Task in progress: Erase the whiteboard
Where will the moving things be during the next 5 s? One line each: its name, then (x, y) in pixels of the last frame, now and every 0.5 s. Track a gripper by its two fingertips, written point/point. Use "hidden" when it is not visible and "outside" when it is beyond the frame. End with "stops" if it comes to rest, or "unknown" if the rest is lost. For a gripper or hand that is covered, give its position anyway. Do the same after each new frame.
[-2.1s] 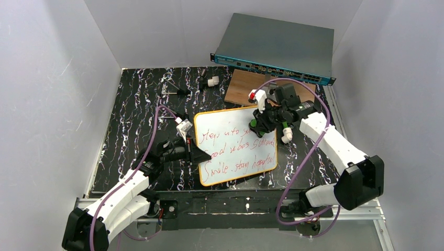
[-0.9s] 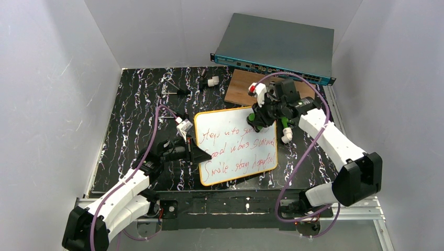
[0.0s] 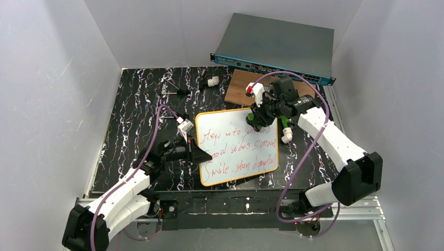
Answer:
green and black eraser: (253, 121) (259, 125) (261, 118) (259, 124) (258, 122) (259, 120) (267, 117) (263, 111) (266, 113) (268, 122) (271, 115)
robot's right gripper: (253, 123)/(255, 120) (258, 126)/(260, 124) (258, 115)/(261, 113) (255, 122)/(258, 119) (263, 122)/(265, 119) (259, 116)/(262, 113) (264, 124)/(266, 121) (266, 111)/(269, 109) (264, 124)/(267, 121) (267, 116)/(270, 113) (264, 126)/(266, 124)

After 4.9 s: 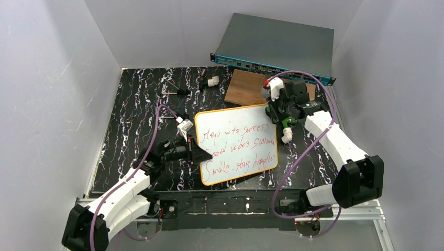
green and black eraser: (271, 114) (267, 126) (268, 122) (269, 117) (269, 121) (275, 115) (276, 122) (277, 120) (276, 127) (277, 120) (279, 122)
robot's right gripper: (271, 115)/(274, 113) (266, 127)/(269, 125) (273, 121)/(275, 119) (266, 116)/(269, 114) (268, 124)/(270, 121) (276, 114)/(279, 112) (275, 126)/(278, 123) (277, 119)/(279, 116) (274, 123)/(276, 121) (279, 127)/(282, 125) (279, 119)/(282, 117)

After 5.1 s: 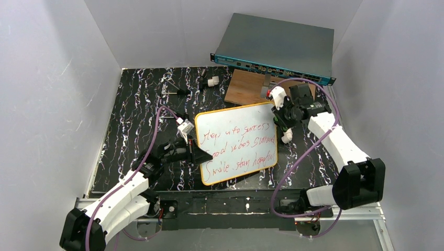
green and black eraser: (280, 122) (278, 117) (276, 111) (277, 119) (276, 113) (275, 113) (271, 114) (235, 118) (218, 122) (218, 125) (270, 117)
robot's right gripper: (280, 124)/(282, 122) (278, 119)/(281, 117) (278, 118)/(281, 115) (280, 123)/(283, 120) (278, 118)/(281, 116) (278, 117)/(281, 114) (270, 117)/(273, 114) (226, 121)/(227, 118) (213, 126)/(214, 122) (226, 123)/(228, 120) (277, 118)/(280, 116)

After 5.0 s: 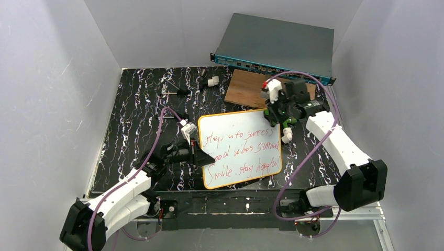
green and black eraser: (270, 117) (270, 117) (228, 127) (245, 123) (236, 124) (230, 128) (236, 130) (221, 138) hidden hidden hidden
robot's right gripper: (269, 118)/(272, 116) (274, 119)/(277, 117) (227, 129)/(228, 125) (239, 126)/(241, 123) (246, 125)/(248, 122) (240, 126)/(241, 123) (237, 132)/(238, 129) (222, 140)/(222, 136) (215, 148)/(215, 144) (214, 134)/(214, 129) (211, 147)/(211, 142)

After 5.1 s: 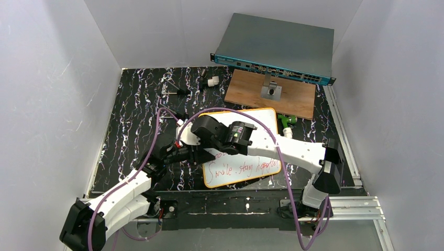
robot's right gripper: (212, 134)/(212, 130) (214, 133)/(215, 128) (217, 146)/(216, 142) (222, 124)/(222, 120) (220, 143)/(220, 138) (225, 134)/(225, 130) (225, 145)/(224, 140) (225, 135)/(226, 130) (218, 147)/(218, 143) (225, 139)/(226, 134) (224, 142)/(224, 137)

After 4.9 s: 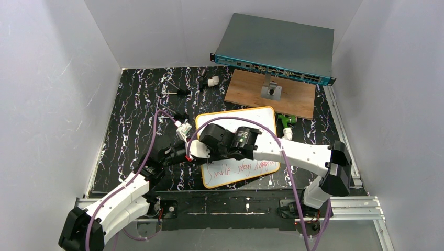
green and black eraser: hidden hidden (225, 140) (224, 145) (232, 130) (229, 138) (232, 132) (234, 133) (233, 138) (236, 132) (237, 128)
robot's right gripper: (221, 151)/(221, 146) (225, 140)/(225, 136) (227, 142)/(227, 138) (226, 148)/(226, 143) (235, 130)/(236, 126) (227, 143)/(228, 139) (236, 129)/(237, 125) (232, 139)/(232, 135) (233, 139)/(234, 136) (237, 130)/(239, 126) (231, 142)/(232, 138)

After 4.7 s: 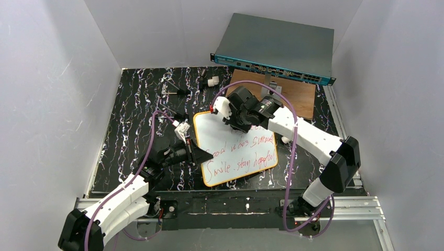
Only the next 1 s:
green and black eraser: (238, 125) (237, 131) (236, 136)
robot's right gripper: (239, 127)/(241, 124) (230, 144)/(230, 140) (240, 128)/(242, 125)

